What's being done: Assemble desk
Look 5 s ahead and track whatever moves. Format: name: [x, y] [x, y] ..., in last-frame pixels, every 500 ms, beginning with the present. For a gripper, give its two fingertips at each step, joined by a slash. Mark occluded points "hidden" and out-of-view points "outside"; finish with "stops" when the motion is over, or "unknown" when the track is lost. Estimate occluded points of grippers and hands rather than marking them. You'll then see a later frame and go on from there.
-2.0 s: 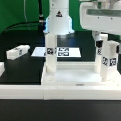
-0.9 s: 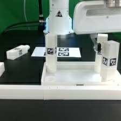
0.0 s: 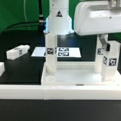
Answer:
white desk leg: [110, 61] [110, 61] [109, 61] [109, 62] [110, 63] [111, 63] [111, 63] [111, 63] [111, 63] [111, 63] [109, 63]
gripper: [109, 50]/[119, 49] [106, 50]/[118, 50] [104, 50]/[115, 51] [103, 50]/[110, 52] [107, 50]/[109, 52] [110, 49]/[120, 54] [109, 50]/outside [102, 50]/outside [101, 51]/outside [107, 51]/[119, 51] [105, 51]/[116, 52]

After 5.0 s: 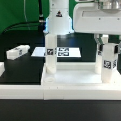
gripper: [105, 51]/[116, 52] [107, 50]/[114, 52] [108, 50]/[113, 53] [102, 49]/outside [100, 51]/outside [99, 53]/outside [105, 53]/[117, 53] [105, 53]/[116, 53] [108, 52]/[116, 54] [104, 51]/[120, 55] [99, 52]/outside

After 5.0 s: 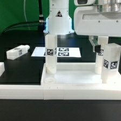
white desk top: [81, 75] [81, 75] [81, 75] [81, 75] [81, 75] [73, 73] [70, 72] stops
white desk leg: [111, 64] [111, 64] [111, 64] [111, 64] [111, 64] [100, 63] [96, 63] stops
white desk leg: [51, 54] [51, 54] [51, 54] [51, 54] [51, 54] [54, 49] [53, 49] stops
gripper: [99, 52]/outside [97, 53]/outside [101, 54]/outside [105, 54]/[119, 52] [106, 53]/[117, 53] [96, 52]/[108, 54] [87, 51]/[102, 55] [81, 30]/[105, 31] [62, 23]/[86, 23] [29, 31]/[52, 32] [22, 34]/[45, 35]

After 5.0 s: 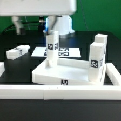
gripper: [22, 34]/[45, 35] [4, 37]/[25, 38] outside/[10, 43] outside/[5, 45] outside/[12, 47] [3, 46]/[16, 48] [3, 45]/[15, 47] [2, 46]/[14, 48] [3, 49]/[15, 51] [4, 54]/[17, 54] [5, 55]/[18, 55]

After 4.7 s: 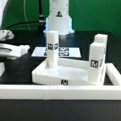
white desk leg: [18, 52] [18, 52] [18, 52] [17, 51] [16, 47] [16, 42] [16, 45] [19, 44] [20, 44] [21, 45] [25, 44]
gripper: [4, 54]/[16, 55] [7, 54]/[19, 55] [7, 56]/[16, 57] [9, 56]/[14, 57] [7, 44]/[13, 44] [6, 46]/[12, 46] [6, 46]/[13, 46] [11, 37]/[18, 36] [10, 35]/[18, 34] [12, 31]/[20, 31] [13, 32]/[21, 31]

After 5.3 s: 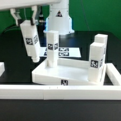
white desk leg: [96, 63] [96, 63] [96, 63] [96, 63] [96, 63] [96, 63] [96, 63] [95, 63] [93, 63] [92, 62] [92, 62]
white desk leg: [31, 41] [28, 45] [37, 47] [40, 49] [43, 50] [42, 50] [41, 48] [41, 51] [41, 54] [39, 55] [40, 55]
white desk leg: [53, 49] [53, 49] [53, 49] [53, 49] [53, 49] [53, 49] [53, 49] [54, 48] [56, 48] [52, 48] [52, 48]
gripper: [22, 26]/[31, 25] [22, 28]/[31, 27] [32, 28]/[42, 28] [31, 30]/[41, 30] [38, 32]/[48, 31] [37, 32]/[47, 32] [36, 30]/[45, 29] [35, 33]/[45, 33] [35, 37]/[45, 37] [32, 38]/[44, 38] [27, 37]/[48, 37]

